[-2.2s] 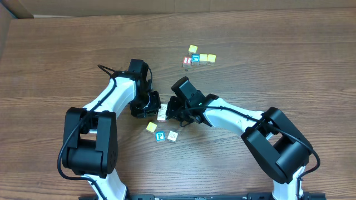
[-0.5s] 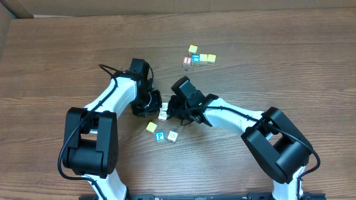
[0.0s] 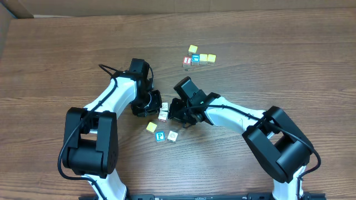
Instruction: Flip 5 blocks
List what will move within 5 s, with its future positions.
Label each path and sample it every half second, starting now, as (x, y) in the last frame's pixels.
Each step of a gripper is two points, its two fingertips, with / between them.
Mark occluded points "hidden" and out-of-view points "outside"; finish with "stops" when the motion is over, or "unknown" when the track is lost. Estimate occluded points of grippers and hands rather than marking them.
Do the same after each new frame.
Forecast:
robot's left gripper: (157, 112)/(157, 112) (157, 113)/(157, 113) (157, 112)/(157, 112) (153, 115)/(153, 115) (129, 86)/(129, 86) (78, 100)/(93, 85) (76, 103)/(96, 83) stops
robot's right gripper: (171, 117)/(171, 117) (170, 114)/(170, 114) (171, 115)/(171, 115) (179, 116)/(180, 116) (177, 108)/(186, 109) (150, 127)/(162, 123) (156, 132)/(167, 128) (157, 137)/(166, 134) (157, 138)/(166, 134) (158, 138)/(164, 135) (163, 128)/(169, 126)

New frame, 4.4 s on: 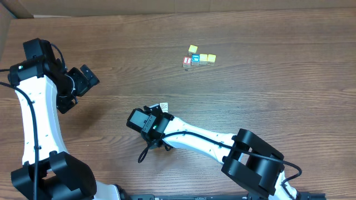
robot's right gripper: (158, 138)/(165, 135) (162, 130)/(168, 128) (163, 126)/(169, 124) stops

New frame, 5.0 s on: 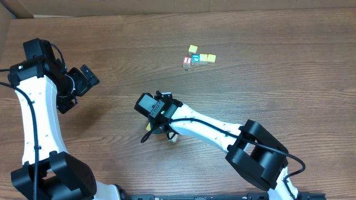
robot's right gripper: (160, 126)/(170, 124) (161, 126)/(171, 125) (160, 126)/(170, 124) (162, 127)/(170, 125) (160, 125)/(168, 124) (161, 125)/(169, 124) (161, 125)/(170, 124) (158, 121)/(171, 120) (163, 124)/(176, 123) (171, 138)/(183, 138) (170, 138)/(179, 138)

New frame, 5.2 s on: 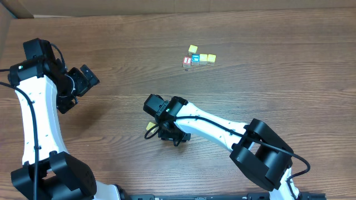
robot's right gripper: (170, 138)/(179, 138) (169, 141)/(180, 141) (170, 139)/(181, 139) (162, 139)/(173, 139) (161, 138)/(173, 136) (163, 136)/(173, 134) (161, 134)/(171, 133) (161, 136)/(172, 134) (162, 135)/(170, 134) (159, 134)/(174, 132) (149, 119)/(167, 116)

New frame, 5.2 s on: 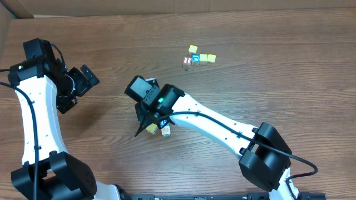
robot's right gripper: (142, 117)/(156, 113) (141, 131)/(153, 121) (142, 128)/(153, 117) (143, 133)/(151, 124) (139, 144)/(147, 134) (136, 143)/(146, 132) (139, 147)/(149, 135) (144, 142)/(151, 133) (147, 142)/(152, 136) (152, 141)/(159, 138) (164, 146)/(170, 144)

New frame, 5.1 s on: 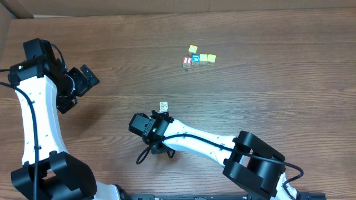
robot's right gripper: (164, 146)/(171, 144) (163, 146)/(174, 144) (164, 142)/(177, 139) (173, 141)/(173, 141) (174, 153)/(174, 153) (173, 154)/(173, 154) (169, 152)/(169, 152) (168, 148)/(168, 148) (167, 145)/(167, 145) (166, 144)/(166, 144) (164, 143)/(167, 142)

